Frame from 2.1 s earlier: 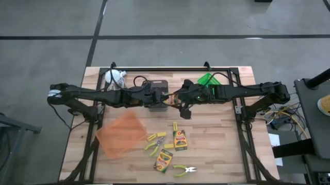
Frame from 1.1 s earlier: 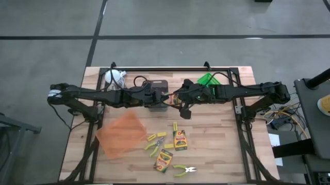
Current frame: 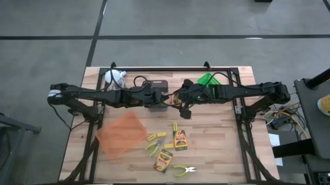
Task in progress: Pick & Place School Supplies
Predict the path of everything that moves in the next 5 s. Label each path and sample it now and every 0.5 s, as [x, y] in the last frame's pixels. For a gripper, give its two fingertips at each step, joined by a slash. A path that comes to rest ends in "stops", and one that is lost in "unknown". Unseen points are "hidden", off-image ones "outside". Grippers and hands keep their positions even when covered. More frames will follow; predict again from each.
yellow crayon box: [172, 99] [172, 99] [172, 100] [172, 100] [172, 100] [171, 100] [167, 99] [161, 100] [146, 106] [131, 113] [127, 120]
robot's left gripper: [167, 97]/[169, 97] [167, 97]/[169, 97] [167, 97]/[169, 97] [168, 97]/[168, 97] [168, 97]/[168, 97] [168, 97]/[168, 97] [167, 97]/[168, 97] [156, 94]/[157, 94] [138, 102]/[139, 102] [122, 110]/[123, 110] [124, 113]/[125, 113]
robot's right gripper: [172, 106]/[174, 93] [172, 106]/[174, 93] [172, 106]/[174, 93] [172, 106]/[174, 93] [172, 106]/[174, 93] [170, 102]/[172, 87] [173, 100]/[174, 84] stops

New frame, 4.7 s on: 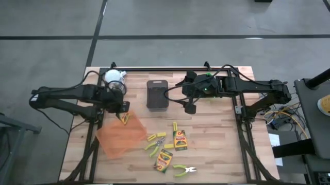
yellow crayon box: [124, 116] [130, 123] [133, 126] [133, 126] [132, 127] [131, 127] [130, 124] [130, 126] [129, 128] stops
robot's left gripper: [121, 111]/[123, 111] [129, 118]/[130, 118] [132, 121]/[133, 121] [132, 121]/[133, 121] [130, 121]/[131, 121] [130, 121]/[131, 121] [128, 121]/[132, 121] [124, 121]/[130, 119] [124, 110]/[130, 110] [134, 97]/[137, 100] [134, 91]/[136, 98]

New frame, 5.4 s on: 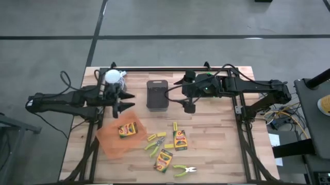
robot's right gripper: [173, 100]/[174, 85] [173, 100]/[174, 85] [176, 101]/[178, 87] [182, 125]/[182, 113] [183, 131]/[183, 119] [188, 140]/[187, 129] [186, 141]/[184, 130] [181, 140]/[179, 129] [180, 143]/[178, 131] [179, 136]/[178, 126] [179, 137]/[179, 127]

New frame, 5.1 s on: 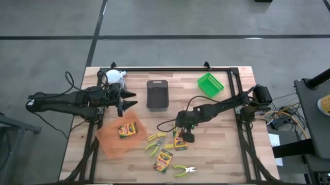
robot's right gripper: [180, 138]/[179, 128] [180, 141]/[179, 131] [181, 140]/[179, 131] [181, 139]/[180, 131] [180, 137]/[181, 130] [179, 132]/[184, 128] [181, 134]/[186, 131] [181, 137]/[188, 133] [174, 137]/[182, 136] [176, 134]/[188, 130] [174, 137]/[186, 133]

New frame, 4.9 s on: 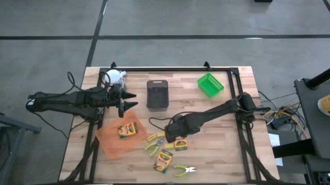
robot's right gripper: [174, 137]/[186, 133] [173, 138]/[185, 133] [174, 136]/[185, 130] [173, 141]/[184, 136] [175, 141]/[187, 138] [174, 140]/[186, 138] [174, 142]/[186, 139] [174, 141]/[186, 138] [174, 140]/[186, 138] [175, 140]/[186, 138] [168, 139]/[179, 135]

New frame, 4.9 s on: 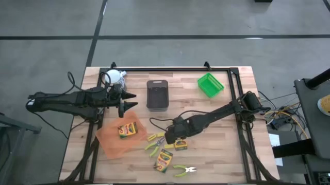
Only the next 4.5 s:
yellow crayon box: [180, 140] [180, 140] [185, 140] [190, 139] stops
robot's right gripper: [169, 139]/[181, 135] [163, 143]/[173, 138] [165, 143]/[175, 139] [173, 142]/[184, 137] [183, 139]/[195, 134] [183, 139]/[195, 135] stops

